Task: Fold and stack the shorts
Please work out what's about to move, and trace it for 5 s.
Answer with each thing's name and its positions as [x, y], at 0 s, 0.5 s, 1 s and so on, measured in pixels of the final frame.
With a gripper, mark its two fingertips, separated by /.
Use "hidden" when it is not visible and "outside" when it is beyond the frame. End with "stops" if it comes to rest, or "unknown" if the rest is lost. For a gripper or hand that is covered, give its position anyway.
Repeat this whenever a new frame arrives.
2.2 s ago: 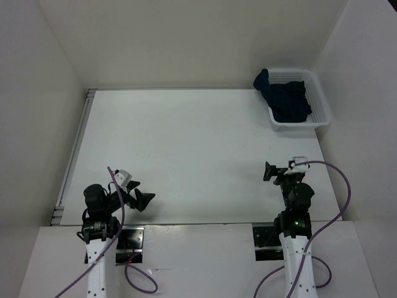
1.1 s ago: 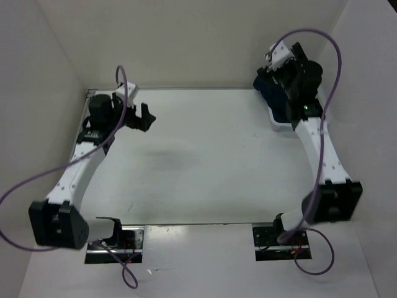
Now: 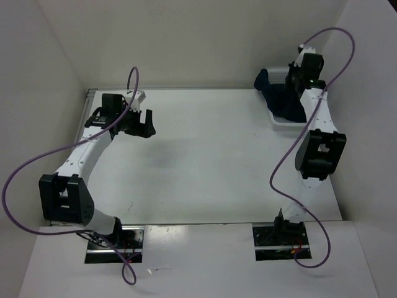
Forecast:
dark navy shorts: [285, 98] [250, 130] [225, 155] [223, 164] [221, 167] [226, 164] [233, 160] [233, 159] [225, 131] [205, 93] [183, 94]
robot's left gripper: [138, 128]/[155, 132] [119, 115]/[139, 118] [122, 116]/[142, 119] [137, 139]/[153, 143] [140, 151]/[156, 155] [162, 159]/[176, 166] [184, 145]/[197, 154] [190, 147]/[199, 153] [194, 137]/[194, 137] [119, 61]/[119, 61] [88, 40]/[88, 40]
robot's right gripper: [287, 80]/[287, 80] [267, 11]/[267, 11] [239, 101]/[255, 107] [206, 133]/[219, 122] [208, 145]/[209, 144] [219, 112]/[219, 112] [242, 123]/[242, 123] [247, 121]/[247, 121] [250, 102]/[250, 102] [258, 46]/[258, 46] [261, 53]/[261, 53]

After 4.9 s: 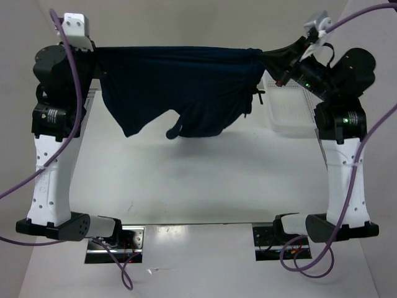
dark navy shorts: [180, 85] [191, 117] [202, 140] [202, 140] [202, 140] [202, 140] [201, 140] [190, 132] [190, 133] [190, 133] [193, 131]
robot's left gripper: [96, 49]/[96, 49] [117, 62]/[117, 62] [152, 109]/[152, 109] [157, 105]/[167, 109] [180, 168]/[187, 174] [186, 181]/[186, 181] [168, 156]/[168, 156] [140, 125]/[147, 127] [153, 164]/[160, 166] [166, 164]/[166, 164] [191, 147]/[197, 152]
robot's right gripper: [257, 54]/[257, 54] [251, 60]/[251, 60] [234, 101]/[234, 101] [231, 96]/[248, 95] [239, 129]/[249, 128] [244, 135]/[255, 136] [248, 134]/[248, 134] [239, 135]/[239, 135] [236, 135]/[236, 135] [237, 133]/[237, 133] [239, 140]/[239, 140]

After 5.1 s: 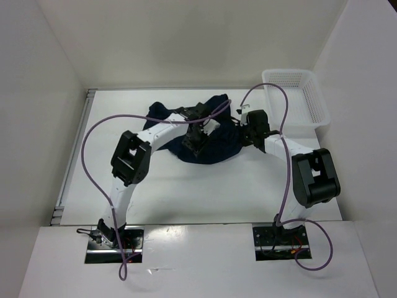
dark navy shorts: [194, 131] [194, 131] [194, 131] [190, 137] [185, 148] [183, 164] [182, 166] [182, 165] [180, 158] [183, 140] [192, 134]
robot's left gripper: [191, 151]/[198, 156] [160, 140]/[164, 141] [169, 148]/[176, 150] [176, 148]/[176, 148] [137, 163]/[137, 163] [135, 188]/[140, 189] [139, 195]/[147, 197] [143, 201]/[150, 203] [146, 187]/[146, 187] [115, 74]/[115, 74] [130, 166]/[130, 166]
robot's right gripper: [239, 140]/[239, 140] [240, 140]/[240, 140] [239, 140]/[239, 140] [240, 140]/[240, 140] [243, 150]/[243, 150] [243, 162]/[243, 162] [245, 162]/[245, 162] [246, 159]/[246, 159] [244, 155]/[244, 155] [232, 72]/[232, 72] [242, 152]/[242, 152]

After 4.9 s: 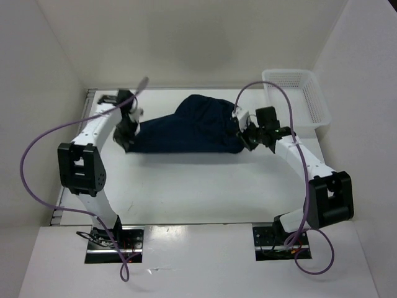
dark navy shorts: [191, 128] [196, 150] [197, 156] [197, 160] stops
robot's left gripper: [127, 149]/[127, 149] [135, 188]/[135, 188] [126, 193]/[134, 198] [124, 153]/[138, 157] [133, 154]/[146, 159] [142, 120]/[156, 123] [173, 124]/[185, 128] [174, 132]/[185, 135] [180, 135]/[180, 135] [171, 114]/[171, 114] [172, 129]/[180, 131]
robot's right gripper: [240, 143]/[240, 143] [246, 168]/[246, 168] [252, 185]/[253, 173] [239, 152]/[243, 145] [240, 169]/[240, 169] [227, 143]/[227, 141] [237, 115]/[240, 113] [246, 123]/[252, 120] [247, 133]/[255, 131] [247, 135]/[259, 130] [249, 135]/[261, 129]

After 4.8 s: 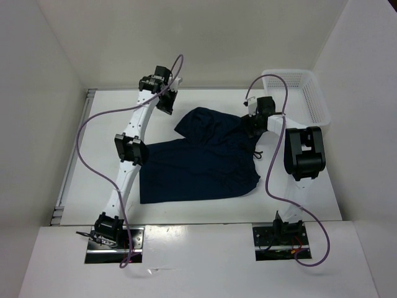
dark navy shorts: [200, 160] [200, 160] [200, 160] [200, 160] [199, 156] [195, 148] [193, 151] [193, 164] [192, 169] [193, 172] [194, 173]
robot's left gripper: [171, 114]/[172, 114] [173, 126]/[181, 128] [178, 130]/[181, 130] [182, 126]/[182, 126] [167, 116]/[167, 116] [141, 64]/[141, 64] [137, 101]/[137, 101] [134, 132]/[134, 132] [126, 147]/[126, 147] [133, 190]/[133, 190] [136, 191]/[137, 192]
robot's right gripper: [249, 135]/[260, 130] [249, 135]/[260, 128] [250, 135]/[261, 128] [249, 137]/[259, 129] [253, 131]/[253, 131] [240, 110]/[240, 110] [242, 122]/[242, 122] [242, 134]/[242, 134] [243, 146]/[243, 146] [242, 166]/[242, 166] [245, 179]/[245, 161]

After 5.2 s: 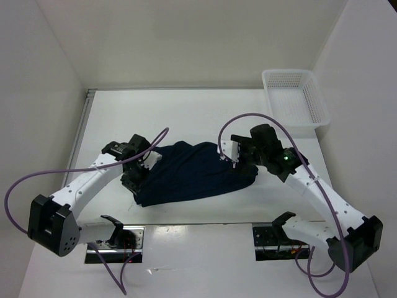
dark navy shorts: [194, 173] [194, 173] [195, 173] [196, 173] [196, 170] [194, 152] [197, 163] [197, 168] [197, 171] stops
robot's left gripper: [136, 192]/[138, 194] [134, 194]/[140, 197] [136, 198]/[143, 203] [140, 199]/[140, 199] [143, 170]/[143, 170] [135, 109]/[135, 109] [137, 154]/[137, 154] [141, 187]/[141, 187] [140, 181]/[140, 181] [133, 196]/[137, 199] [142, 156]/[147, 158]
robot's right gripper: [232, 166]/[234, 148] [229, 179]/[229, 164] [241, 179]/[242, 165] [243, 170]/[243, 169] [241, 160]/[241, 160] [246, 120]/[246, 120] [248, 132]/[248, 132] [246, 167]/[246, 167] [248, 169]/[248, 169] [248, 175]/[247, 161] [201, 165]/[201, 164]

